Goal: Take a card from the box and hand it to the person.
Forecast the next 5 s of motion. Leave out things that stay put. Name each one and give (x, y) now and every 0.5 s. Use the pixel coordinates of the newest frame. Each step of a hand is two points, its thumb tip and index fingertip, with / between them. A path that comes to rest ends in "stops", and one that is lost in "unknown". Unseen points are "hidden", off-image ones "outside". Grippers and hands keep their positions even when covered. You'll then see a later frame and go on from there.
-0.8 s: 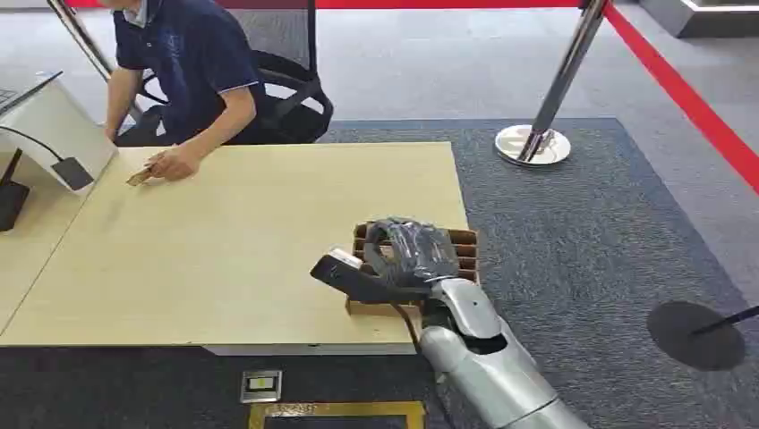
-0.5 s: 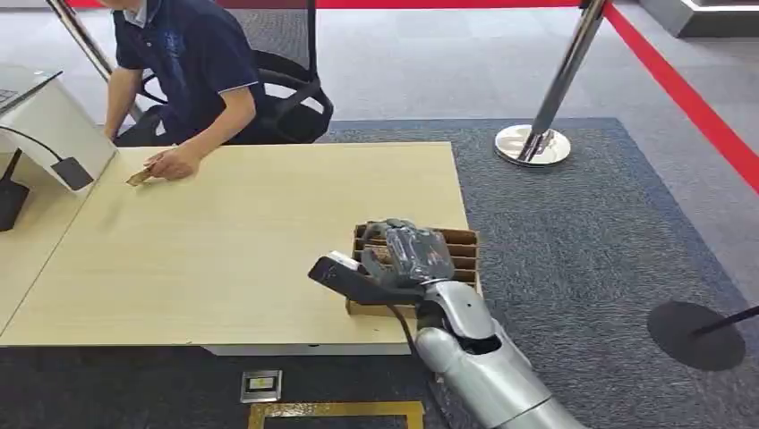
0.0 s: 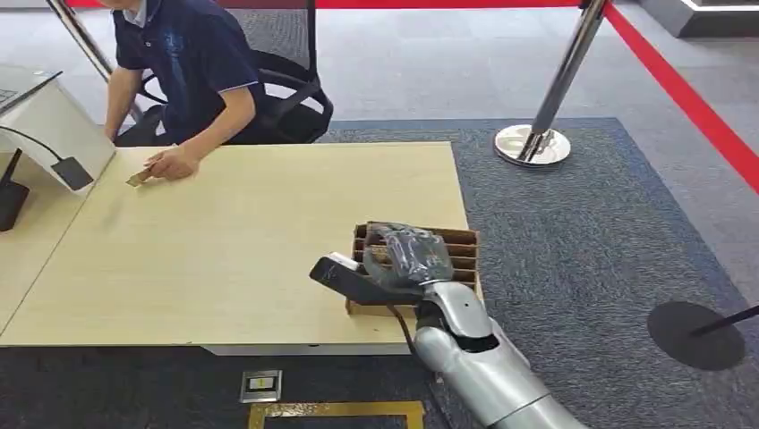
tan patterned card: (382, 254) (382, 254) (382, 254) (382, 254) (382, 254) (382, 254) (382, 253) (382, 252) (383, 252) (384, 251) (389, 240)
robot hand: (369, 256)/(370, 242) (371, 257)/(372, 243) (375, 260)/(376, 245) (376, 259)/(377, 244) (377, 258)/(381, 243) (377, 258)/(381, 243) (378, 258)/(380, 243) (381, 258)/(384, 243) (382, 257)/(385, 243) (383, 255)/(386, 243) (383, 243)/(387, 233)

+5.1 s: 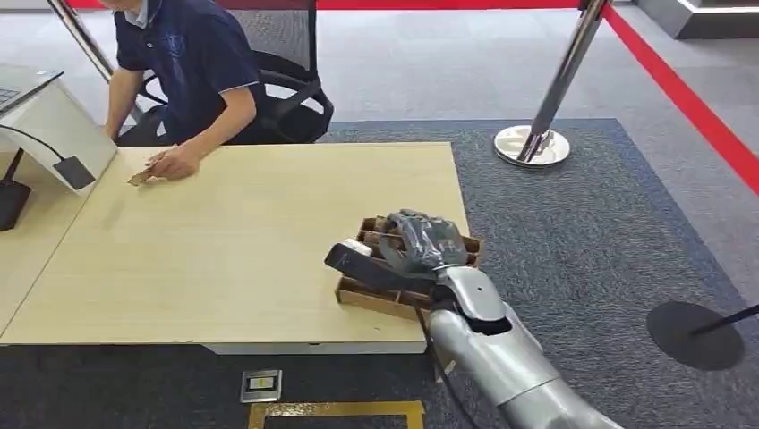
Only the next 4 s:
tan patterned card: (390, 237) (378, 203) (289, 182) (233, 198) (213, 236) (135, 202) (132, 186) stops
tan patterned card: (147, 174) (134, 186) stops
robot hand: (383, 241)/(387, 230) (376, 209)/(375, 198) (288, 186)/(285, 175) (237, 200)/(233, 189) (219, 241)/(212, 224) (254, 255)/(243, 179) (397, 271)/(463, 190) (592, 358)/(659, 321) outside
human hand on the right: (147, 165)/(145, 175) (125, 167)/(132, 185) (208, 174)/(213, 191) (229, 199)/(232, 214) (206, 230)/(205, 243) (139, 183)/(139, 198) (123, 177)/(121, 187) (356, 232)/(387, 216) (351, 247)/(368, 231)

